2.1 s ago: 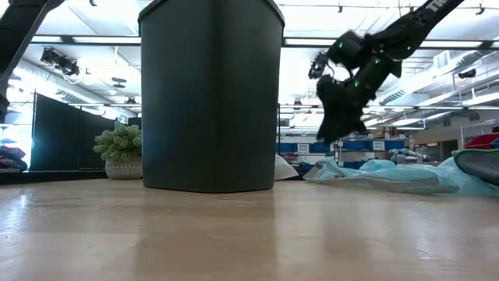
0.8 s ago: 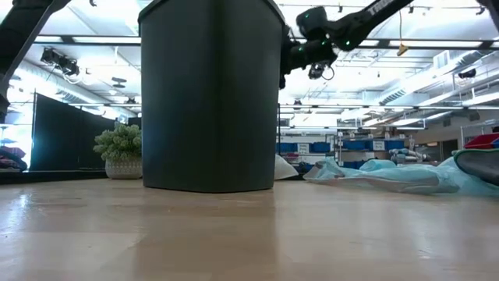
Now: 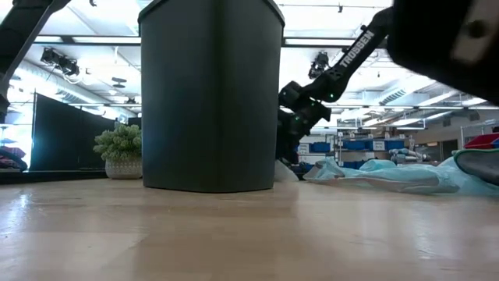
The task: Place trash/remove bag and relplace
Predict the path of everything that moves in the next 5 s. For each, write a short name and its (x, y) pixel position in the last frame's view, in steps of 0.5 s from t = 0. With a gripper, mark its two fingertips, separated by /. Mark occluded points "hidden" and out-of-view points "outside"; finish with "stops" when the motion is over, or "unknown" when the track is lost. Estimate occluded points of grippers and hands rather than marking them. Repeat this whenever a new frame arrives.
light blue trash bag: (409, 177) (412, 177) (412, 177) (412, 177) (412, 178) (413, 179) (376, 159) (331, 121) (321, 105) (320, 95) (320, 84)
robot's left gripper: (235, 70)/(251, 61) (241, 68)/(255, 57) (250, 30)/(262, 19) (249, 21)/(261, 14) (240, 31)/(250, 26) (232, 39)/(240, 36) (216, 53)/(224, 48) (242, 35)/(246, 21) (276, 21)/(286, 8) (285, 47)/(297, 35) (278, 40)/(289, 34)
robot's right gripper: (258, 160)/(258, 160) (294, 154)/(294, 154) (312, 116)/(314, 118) (333, 144)/(340, 148) (338, 174)/(346, 176) (349, 182)/(350, 182) (317, 130)/(317, 130) (304, 37)/(304, 37) (312, 2)/(312, 2) outside outside

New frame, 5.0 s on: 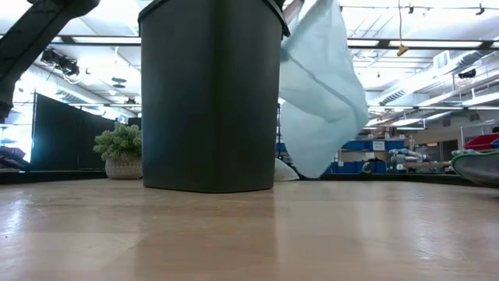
light blue trash bag: (320, 84) (306, 50) (282, 22) (261, 6) hidden hidden hidden hidden (207, 4) (207, 6) (211, 5)
robot's left gripper: (278, 40)/(289, 34) outside outside outside outside outside outside outside outside outside outside

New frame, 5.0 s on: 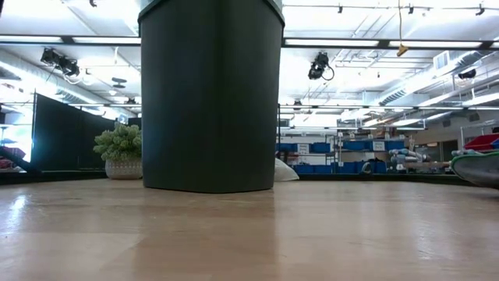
light blue trash bag: (211, 5) (222, 5) (230, 8) (230, 10) (228, 12) (226, 14) (228, 14) (238, 14) stops
black trash bin: (211, 92) (211, 92) (211, 92) (211, 92) (211, 92) (211, 92) (211, 92) (223, 91) (226, 92) stops
robot's right gripper: outside outside outside outside outside outside outside (222, 5)/(222, 5) (220, 8)/(220, 9) outside (200, 33)/(199, 34)

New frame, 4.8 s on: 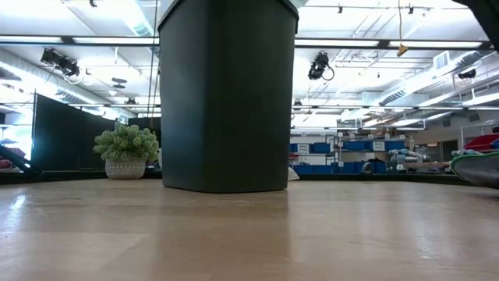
light blue trash bag: (235, 14) (239, 16) (234, 16) (240, 14) (240, 14) (236, 16) (240, 14) (243, 12) stops
robot's right gripper: (205, 5)/(205, 8) (202, 69)/(202, 69) (217, 28)/(216, 29) (212, 1)/(213, 8) (240, 40)/(246, 45) (244, 46)/(250, 51) (240, 41)/(248, 46) (275, 9)/(282, 11) outside outside outside

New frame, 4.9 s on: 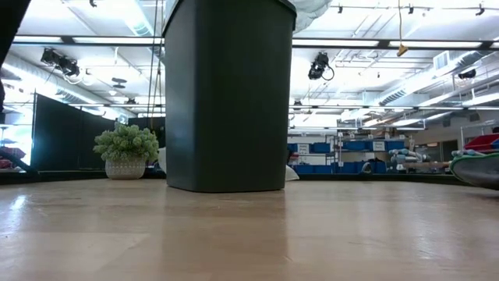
robot's left gripper: outside outside outside outside outside outside outside outside outside outside (167, 9)/outside

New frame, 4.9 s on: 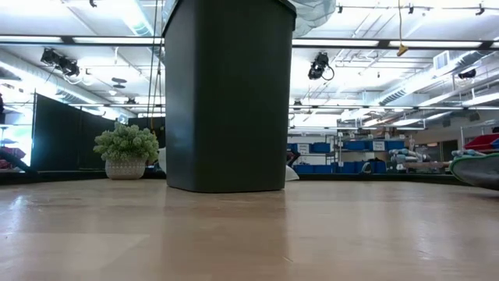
light blue trash bag: (249, 14) (252, 15) (255, 15) (259, 15) (265, 14) (272, 12) (285, 10) (293, 7) (290, 7) stops
black trash bin: (228, 92) (227, 92) (227, 92) (228, 92) (233, 91) (238, 91) stops
robot's left gripper: outside (196, 36)/(202, 22) (212, 40)/(220, 21) (177, 34)/(182, 22) (157, 43)/(166, 37) (173, 66)/(186, 58) (163, 60)/(179, 45) (162, 41)/(180, 19) (139, 35)/(155, 16) outside outside

